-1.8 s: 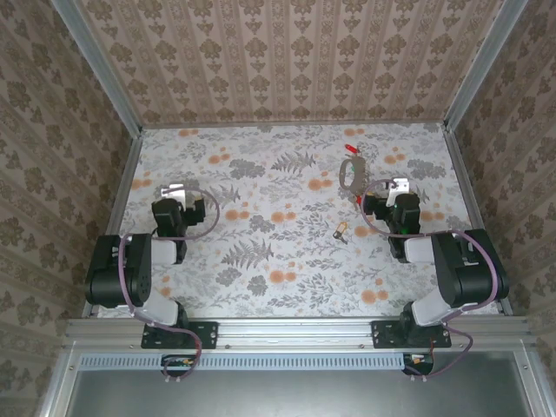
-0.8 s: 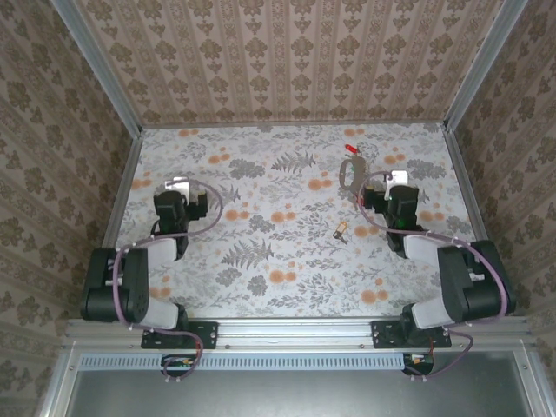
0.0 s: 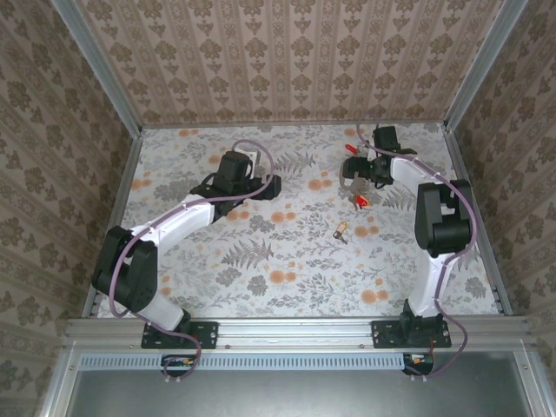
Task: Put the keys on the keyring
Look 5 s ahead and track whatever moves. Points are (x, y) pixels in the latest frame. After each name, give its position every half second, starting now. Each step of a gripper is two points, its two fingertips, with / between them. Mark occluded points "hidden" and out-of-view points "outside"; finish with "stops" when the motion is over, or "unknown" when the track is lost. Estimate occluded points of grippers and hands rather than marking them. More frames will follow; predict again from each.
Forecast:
metal key holder with rings and red tags: (354, 175) (354, 175) (346, 175) (333, 178) (315, 190) (292, 219) (291, 224) stops
robot's left gripper: (247, 179)/(275, 182) (248, 183)/(276, 184) (230, 180)/(257, 178) (220, 179)/(246, 176) (218, 184)/(244, 181) (215, 196)/(241, 193) (252, 212)/(271, 215) (259, 212)/(272, 213) (257, 210)/(269, 211) (263, 213)/(273, 212) (267, 222)/(276, 222)
robot's right gripper: (349, 172)/(375, 176) (343, 177)/(368, 180) (335, 183)/(358, 182) (325, 190)/(344, 187) (306, 208)/(322, 203) (287, 240)/(306, 232) (334, 239)/(356, 236) (313, 224)/(327, 218) (299, 228)/(308, 224) (296, 227)/(305, 224) (296, 228)/(303, 225)

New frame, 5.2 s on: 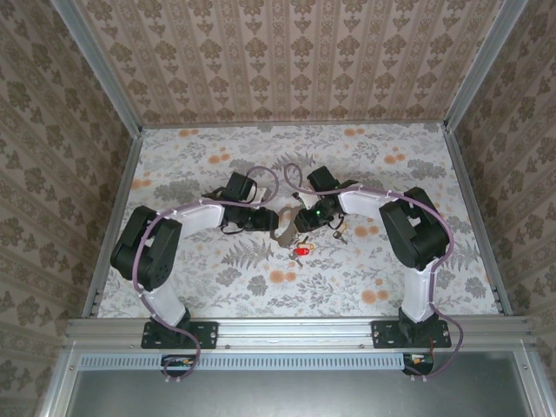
metal key holder with rings and red tags: (290, 226) (290, 226) (290, 225) (289, 226) (283, 225) (276, 221) (279, 221) stops
robot's left gripper: (268, 225)/(277, 225) (269, 226)/(278, 226) (270, 226)/(277, 226) (270, 227)/(277, 226) (262, 212)/(269, 213) (264, 202)/(268, 208) (269, 206)/(270, 211) (276, 205)/(276, 210) stops
robot's right gripper: (297, 228)/(302, 226) (301, 231)/(303, 230) (300, 229)/(301, 229) (299, 227)/(299, 227) (291, 217)/(291, 217) (279, 203)/(279, 203) stops

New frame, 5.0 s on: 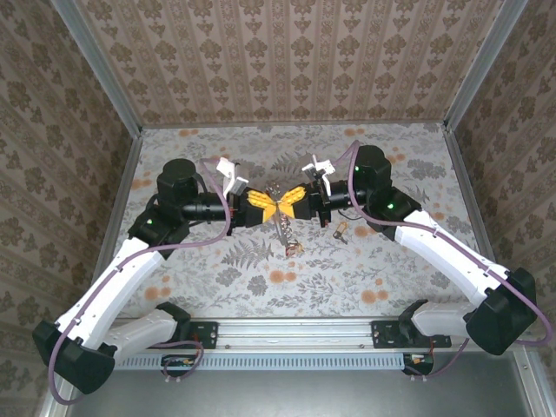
metal key holder with rings and red tags: (281, 221) (281, 221) (281, 222) (282, 221) (283, 220) (281, 216) (279, 210) (281, 215) stops
robot's right gripper: (279, 207)/(279, 207) (279, 206)/(279, 206) (279, 210)/(279, 210) (278, 205)/(278, 204) (279, 202)/(279, 202) (279, 201)/(279, 201) (278, 193)/(278, 193) (278, 196)/(278, 196) (278, 198)/(278, 198) stops

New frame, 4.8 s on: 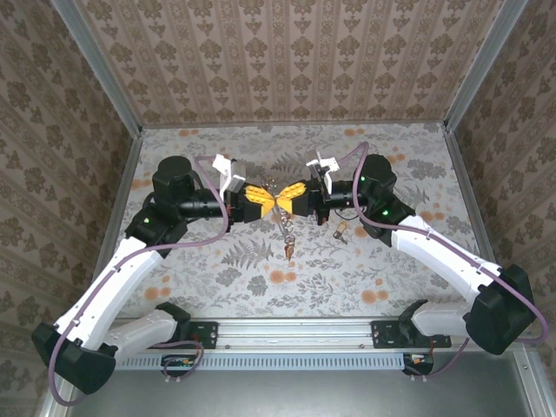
metal key holder with rings and red tags: (281, 217) (281, 217) (280, 215) (277, 220) (276, 223) (275, 226) (277, 231) (278, 235) (277, 240) (277, 243) (279, 237)
robot's left gripper: (273, 201)/(273, 203) (273, 201)/(274, 206) (275, 206)/(276, 213) (268, 209)/(269, 216) (268, 206)/(269, 215) (271, 209)/(272, 212) (270, 210)/(270, 210) (272, 220)/(272, 220) (273, 228)/(273, 228) (274, 228)/(274, 228) (271, 225)/(271, 234)
robot's right gripper: (277, 201)/(277, 201) (277, 201)/(277, 201) (277, 201)/(277, 201) (274, 209)/(274, 209) (273, 208)/(273, 208) (273, 211)/(273, 211) (279, 220)/(279, 206) (292, 225)/(294, 213) (284, 230)/(284, 220) (277, 230)/(277, 224) (282, 225)/(282, 225)

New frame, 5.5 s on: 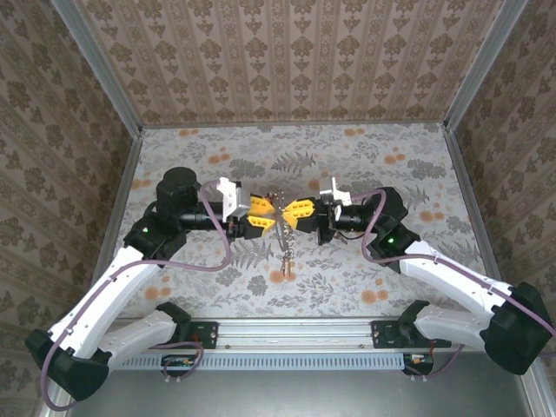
metal key holder with rings and red tags: (281, 231) (280, 229) (281, 230) (276, 228) (277, 226) (279, 230) (278, 230) (277, 227) (274, 223) (269, 222) (256, 225)
robot's left gripper: (274, 212)/(274, 222) (277, 207)/(278, 214) (278, 216)/(278, 216) (272, 218)/(272, 218) (274, 217)/(274, 217) (274, 217)/(274, 217) (274, 217)/(274, 217) (275, 213)/(275, 216) (275, 211)/(275, 211) (266, 205)/(266, 205) (252, 213)/(252, 213)
robot's right gripper: (284, 213)/(284, 213) (282, 211)/(282, 211) (283, 221)/(283, 207) (295, 227)/(298, 210) (285, 221)/(287, 210) (280, 224)/(280, 216) (279, 217)/(279, 217) (278, 216)/(278, 215) (278, 211)/(278, 211) (302, 217)/(318, 193) (327, 232)/(348, 226)

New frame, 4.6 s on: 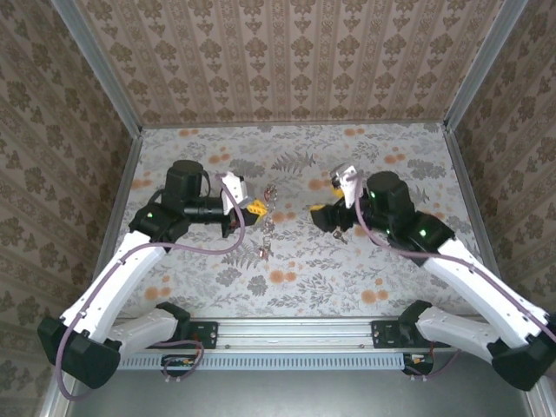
metal key holder with rings and red tags: (268, 222) (253, 226) (255, 223) (255, 222) (255, 222) (255, 221) (256, 222) (261, 226) stops
key with yellow tag: (341, 232) (341, 232) (341, 232) (341, 232) (341, 232) (338, 231) (309, 219) (287, 211) (278, 204) (275, 214) (272, 216)
robot's left gripper: (266, 211)/(266, 211) (253, 214)/(253, 214) (251, 210)/(251, 210) (250, 208)/(250, 208) (250, 208)/(250, 208) (250, 208)/(250, 208) (252, 210)/(252, 210) (259, 214)/(259, 214) stops
robot's right gripper: (311, 208)/(330, 192) (329, 234)/(350, 228) (336, 230)/(349, 225) (338, 234)/(345, 230) (338, 235)/(343, 233) (340, 234)/(340, 234) (312, 219)/(313, 218) (287, 207)/(287, 207) (279, 203)/(279, 202) (275, 212)/(275, 212) (273, 214)/(273, 214)

